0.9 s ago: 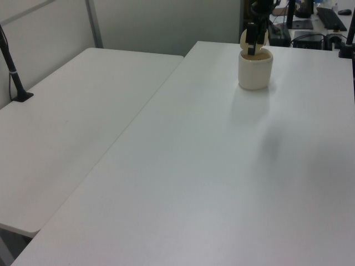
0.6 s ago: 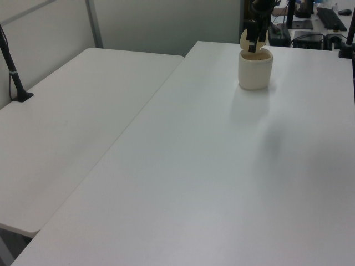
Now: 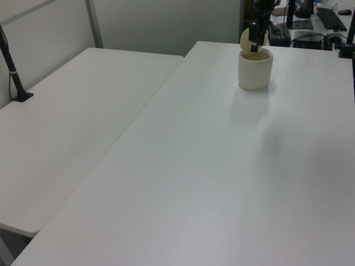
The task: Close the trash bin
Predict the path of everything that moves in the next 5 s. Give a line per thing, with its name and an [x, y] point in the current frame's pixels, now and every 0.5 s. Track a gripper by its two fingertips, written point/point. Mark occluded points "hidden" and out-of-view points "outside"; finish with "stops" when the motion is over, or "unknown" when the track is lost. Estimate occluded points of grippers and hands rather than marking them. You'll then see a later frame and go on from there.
cream trash bin lid: [254, 39] [254, 39] [254, 39] [254, 39] [254, 39] [255, 40] [255, 49] [256, 54] stops
gripper: [260, 45]/[254, 52] [262, 39]/[262, 39] [256, 24]/[256, 24] [252, 17]/[252, 17] [253, 22]/[253, 23] [254, 31]/[254, 31] [259, 45]/[258, 45] [256, 58]/[256, 58] [256, 56]/[256, 56] [257, 41]/[256, 42] [257, 48]/[249, 57]

